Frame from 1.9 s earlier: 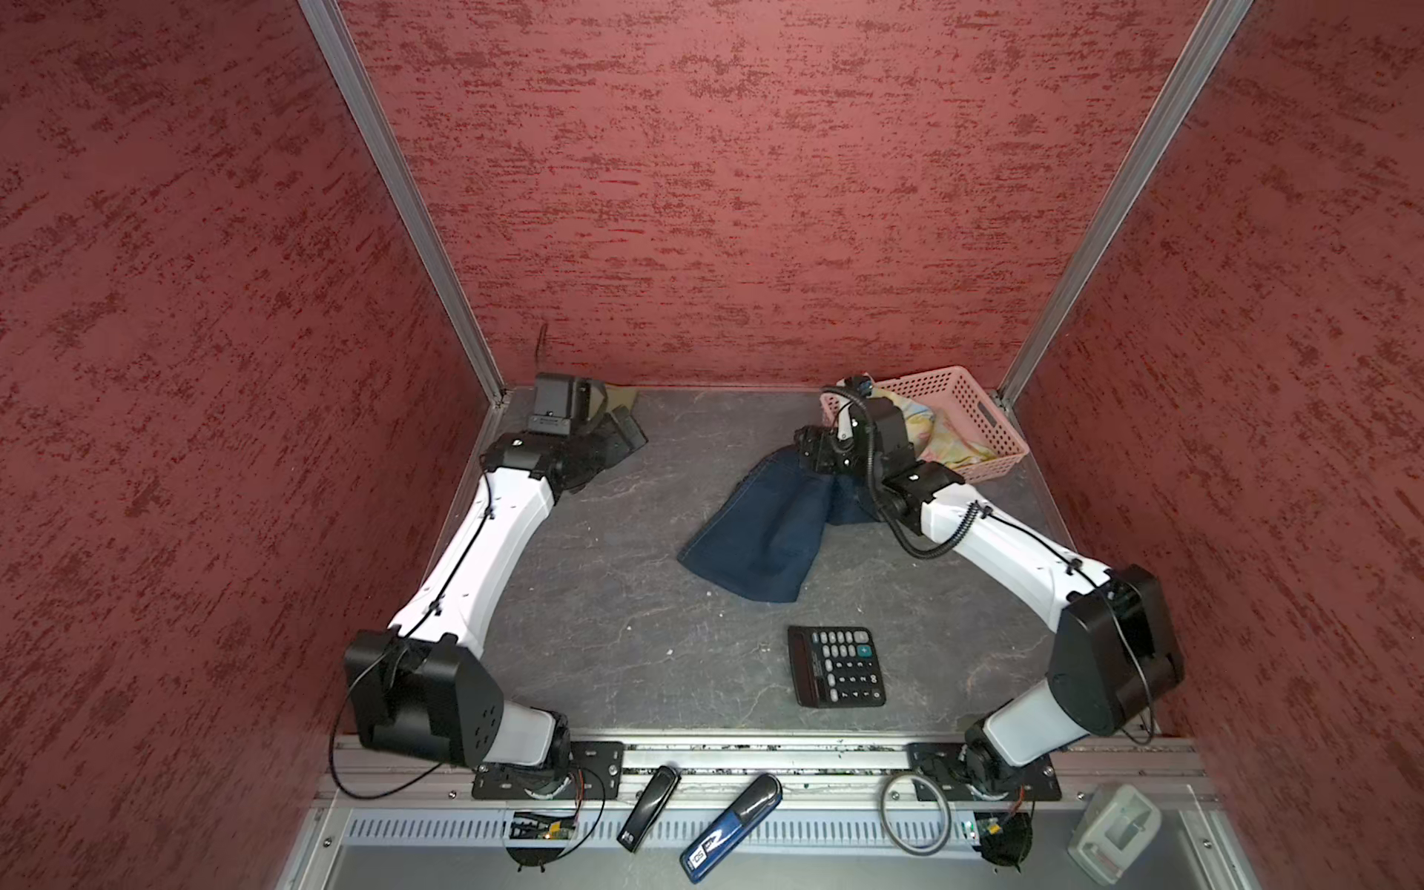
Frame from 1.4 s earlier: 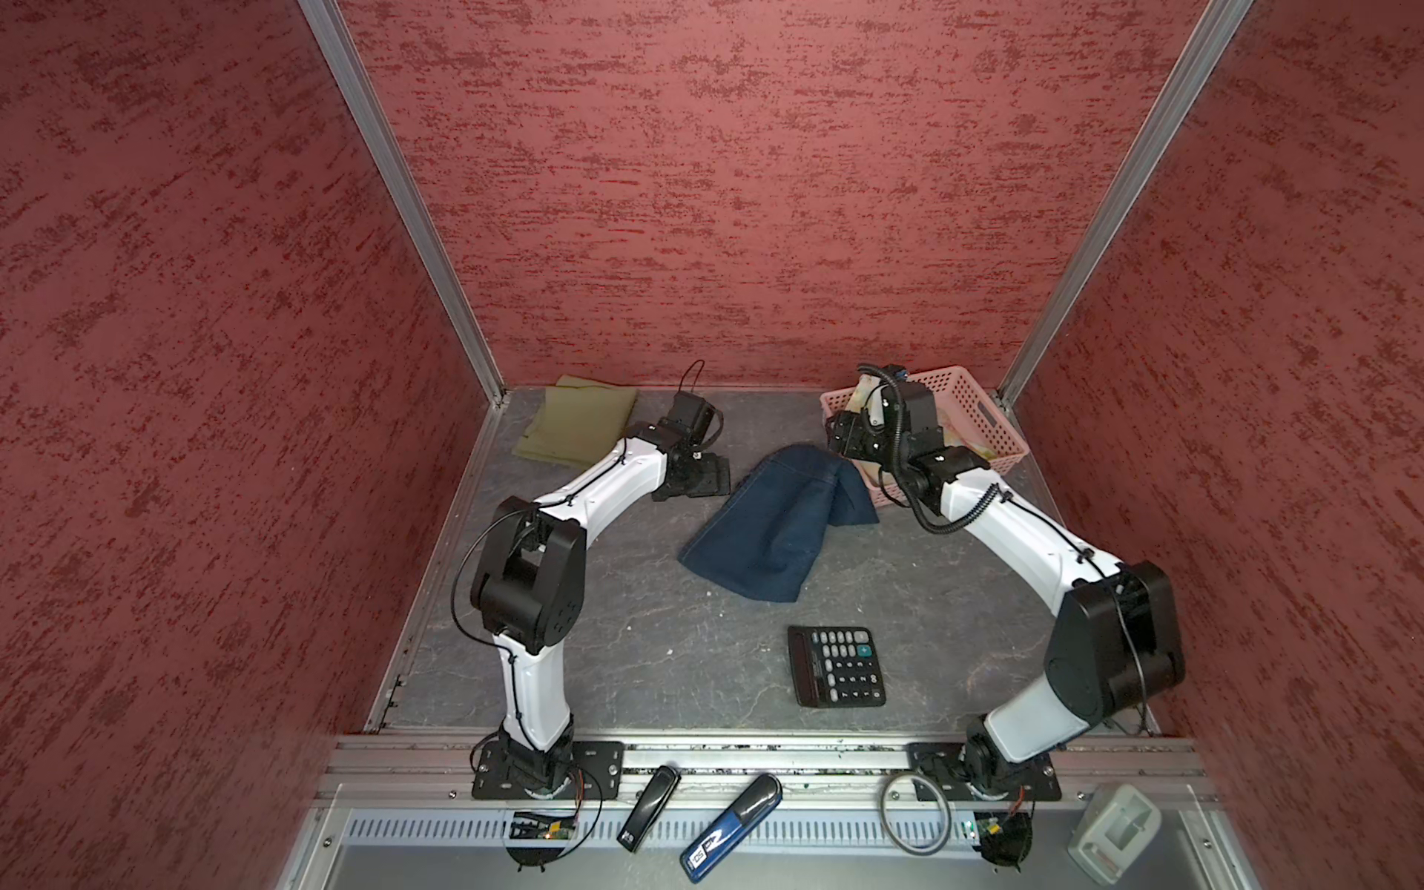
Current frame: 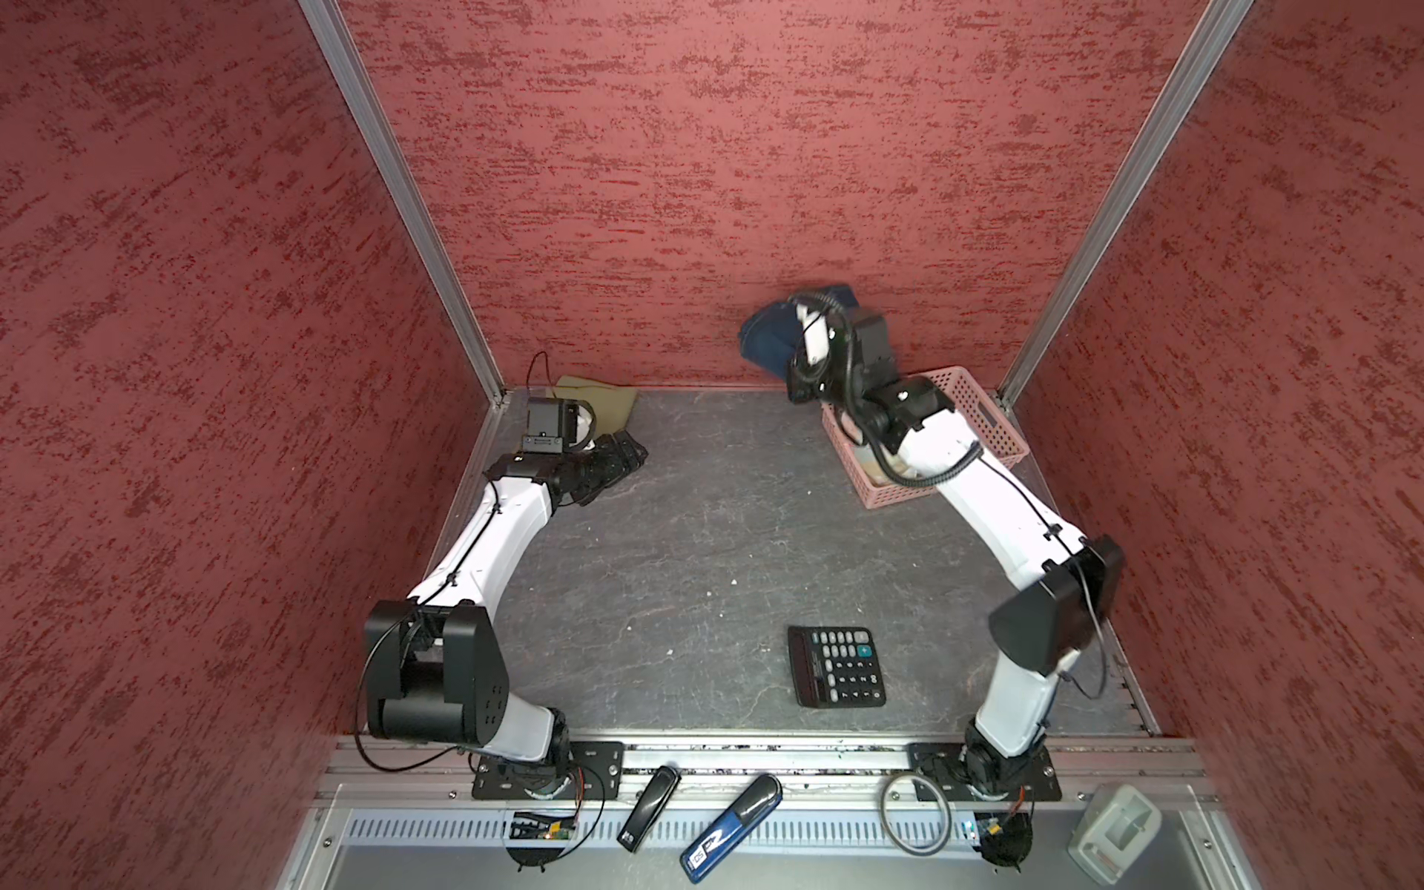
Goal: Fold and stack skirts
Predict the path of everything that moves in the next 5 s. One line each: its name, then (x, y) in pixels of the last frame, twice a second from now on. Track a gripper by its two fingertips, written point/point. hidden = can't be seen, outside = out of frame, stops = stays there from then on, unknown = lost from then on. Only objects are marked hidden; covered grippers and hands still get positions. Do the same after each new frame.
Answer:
blue denim skirt: (794, 332) (792, 446) (790, 514) (788, 512) (765, 515) (757, 521) (762, 522) (763, 521) (760, 507) (745, 431) (743, 406)
robot's left gripper: (609, 478)/(645, 453) (621, 487)/(660, 465) (669, 502)/(713, 498) (628, 486)/(672, 472) (566, 479)/(603, 451) (616, 489)/(656, 469) (664, 497)/(705, 485) (681, 478)/(716, 467) (711, 451)/(712, 451) (669, 364)/(671, 363) (639, 314)/(641, 313)
robot's right gripper: (789, 363)/(792, 363) (773, 447)/(818, 442) (801, 475)/(842, 480) (805, 502)/(805, 502) (707, 506)/(727, 500) (784, 433)/(822, 432) (808, 435)/(843, 433) (807, 430)/(834, 429) (808, 433)/(810, 433) (836, 338)/(838, 338) (835, 253)/(837, 253)

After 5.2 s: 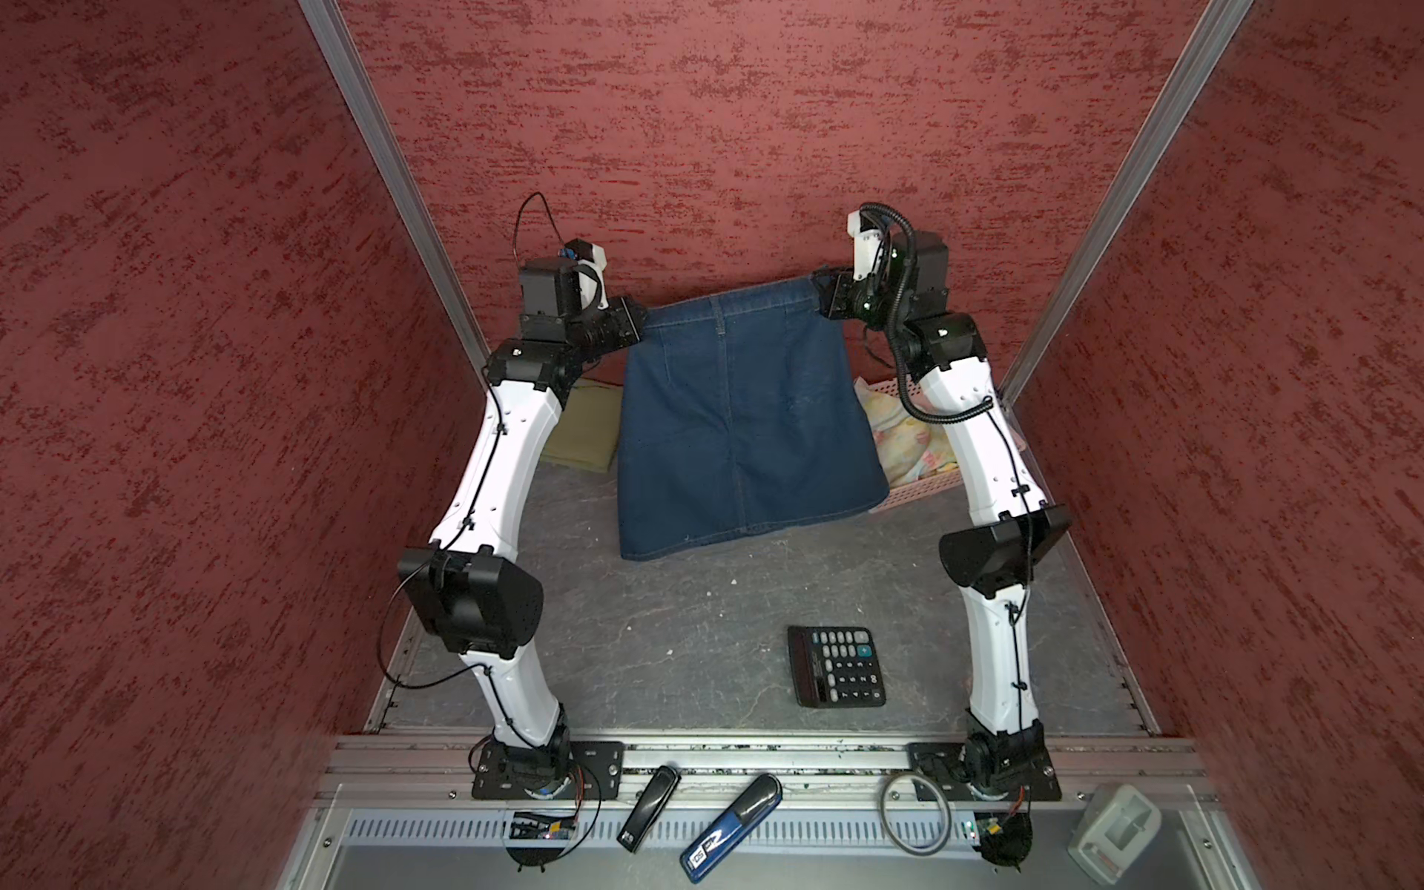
blue denim skirt: (743, 421) (738, 435) (725, 547) (725, 547) (725, 547) (699, 550) (673, 553) (647, 556) stops
robot's left gripper: (639, 310)/(642, 309) (639, 369)/(641, 368) (584, 507)/(629, 492) (582, 480)/(631, 455) (588, 548)/(629, 524) (594, 538)/(622, 521) (596, 532)/(597, 531) (531, 582)/(532, 581) (496, 562)/(520, 517) (527, 547)/(560, 510) (562, 560)/(596, 529)
robot's right gripper: (823, 271)/(825, 271) (833, 330)/(835, 330) (804, 513)/(836, 496) (782, 459)/(815, 453) (780, 500)/(813, 499) (780, 500)/(813, 499) (780, 500)/(814, 498) (752, 500)/(786, 492) (725, 523)/(755, 514) (739, 547)/(740, 546) (752, 568)/(777, 549)

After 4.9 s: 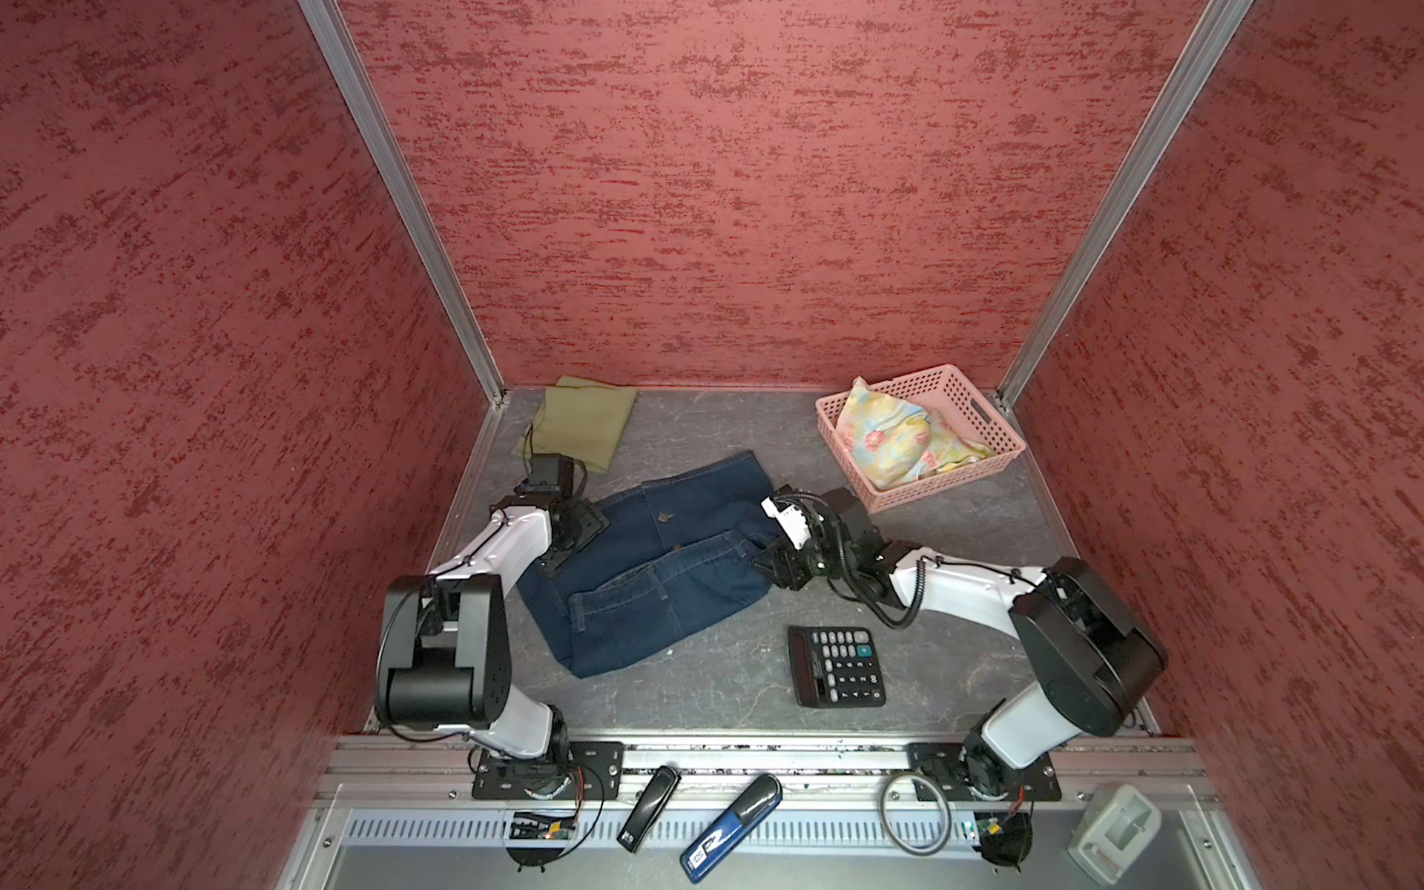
robot's left gripper: (561, 557)/(595, 526) (559, 568)/(591, 536) (568, 576)/(601, 544) (561, 533)/(596, 501) (587, 518)/(624, 498) (621, 509)/(653, 501) (634, 499)/(649, 495) (638, 492)/(639, 491) (613, 522)/(614, 521) stops
robot's right gripper: (750, 563)/(767, 550) (737, 480)/(767, 473) (745, 483)/(768, 480) (715, 456)/(722, 455) (715, 422)/(735, 417) (785, 444)/(808, 442) (757, 506)/(782, 501) (754, 514)/(780, 508) (729, 506)/(755, 498) (712, 513)/(742, 507) (688, 506)/(717, 501)

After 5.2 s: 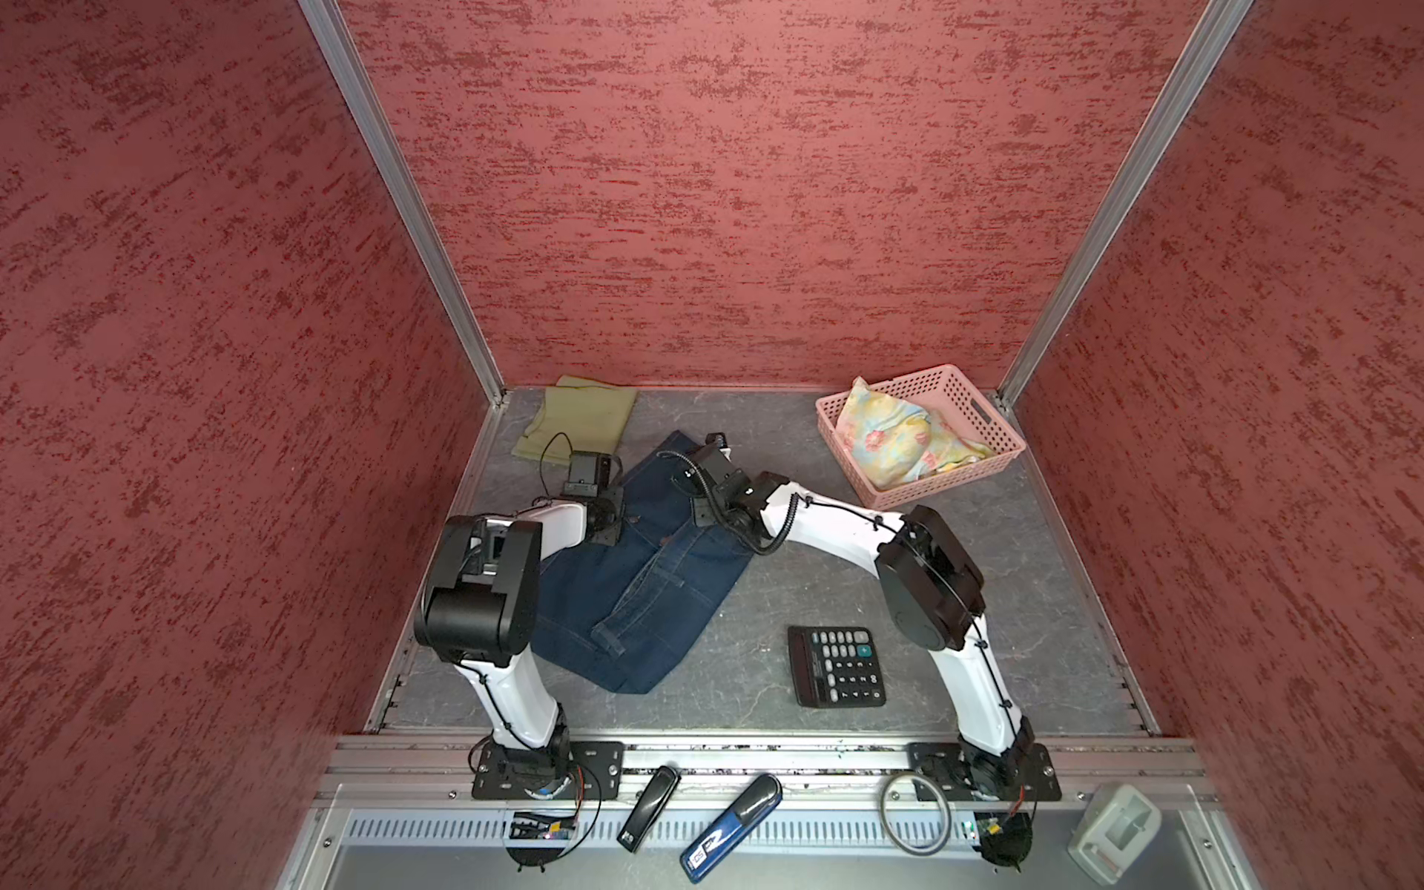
robot's right gripper: (701, 499)/(731, 495) (724, 509)/(754, 504) (788, 512)/(822, 506) (681, 524)/(715, 515) (681, 542)/(682, 542) (767, 530)/(773, 528) (735, 501)/(778, 492) (692, 506)/(733, 503) (756, 518)/(799, 519) (779, 496)/(823, 496) (691, 558)/(721, 532)

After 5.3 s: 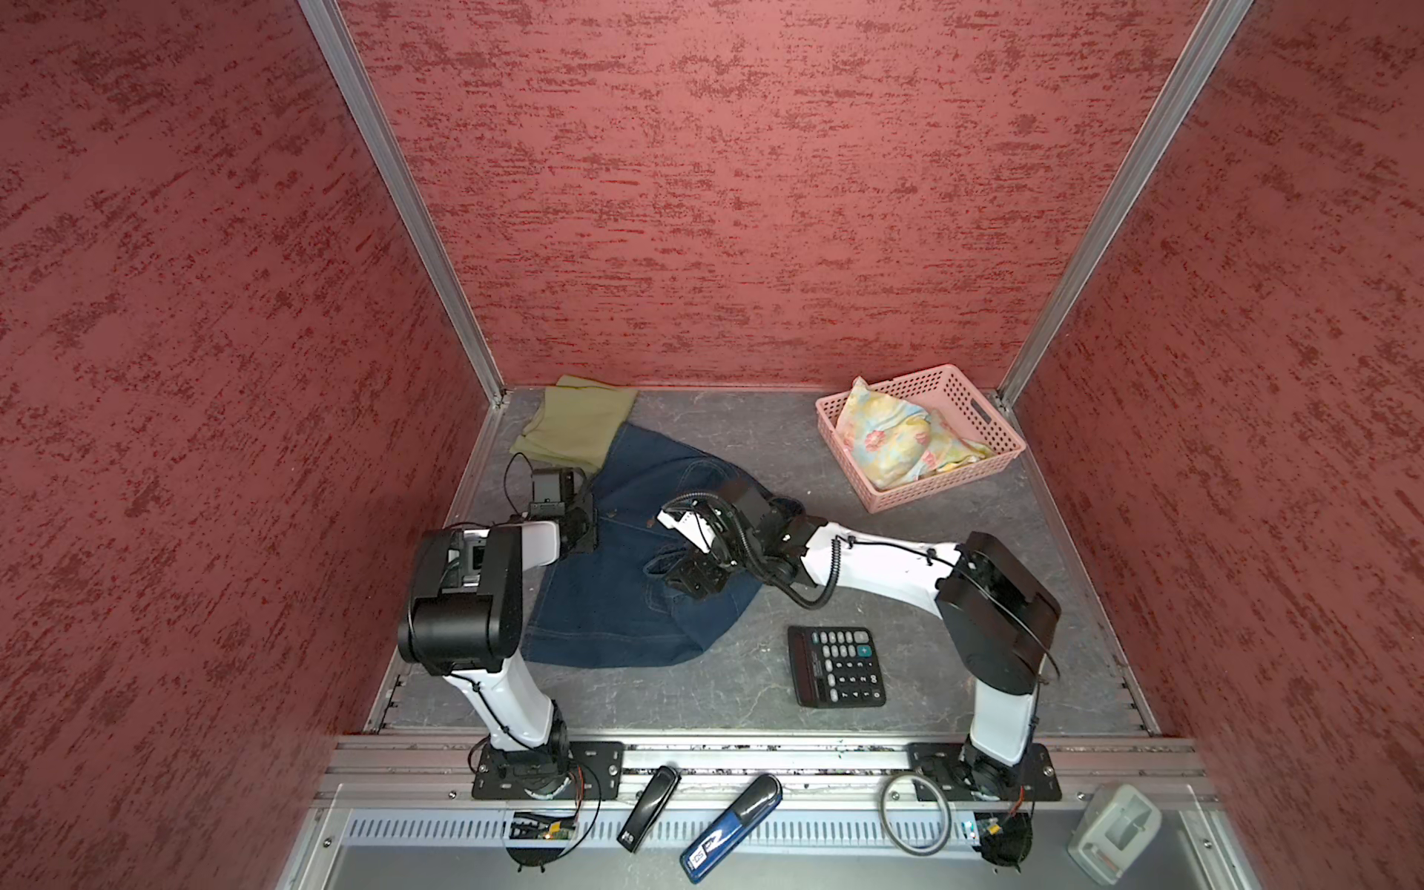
robot's left gripper: (591, 516)/(591, 515) (591, 516)/(591, 515) (590, 516)/(590, 515) (591, 516)/(591, 515) (599, 515)/(600, 502) (598, 522)/(603, 504) (569, 527)/(583, 482) (602, 508)/(633, 476) (600, 509)/(635, 476) (580, 573)/(624, 540) (564, 631)/(607, 592)
robot's right gripper: (665, 581)/(686, 548) (660, 590)/(660, 589) (732, 582)/(732, 581) (794, 569)/(843, 548) (769, 533)/(808, 537) (745, 514)/(774, 523) (779, 490)/(780, 490) (786, 456)/(801, 461) (787, 468)/(815, 472) (767, 526)/(797, 525) (761, 535)/(791, 531)

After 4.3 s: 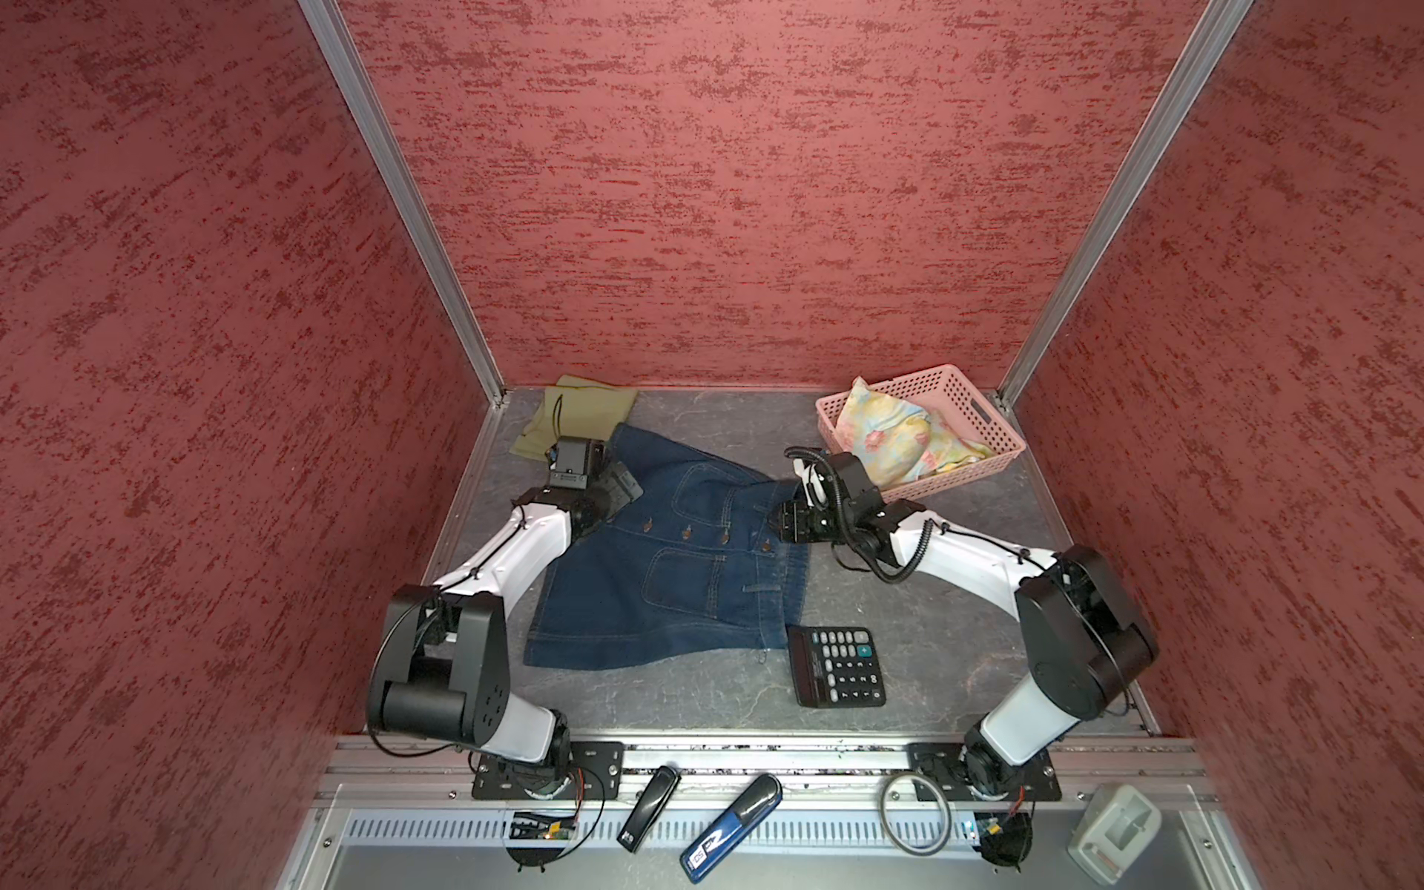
robot's left gripper: (590, 518)/(631, 485) (563, 611)/(608, 573) (559, 636)/(592, 593) (529, 617)/(554, 568) (569, 476)/(613, 452) (598, 414)/(631, 408) (613, 412)/(636, 406) (619, 420)/(643, 415) (629, 431)/(643, 427) (639, 423)/(640, 423) (638, 418)/(639, 417)
robot's right gripper: (769, 520)/(799, 519) (764, 533)/(794, 529) (760, 534)/(791, 529) (776, 522)/(809, 517) (780, 496)/(814, 495) (774, 483)/(806, 480) (771, 478)/(802, 473) (773, 486)/(804, 481) (773, 488)/(805, 483) (777, 487)/(808, 483) (780, 506)/(808, 506)

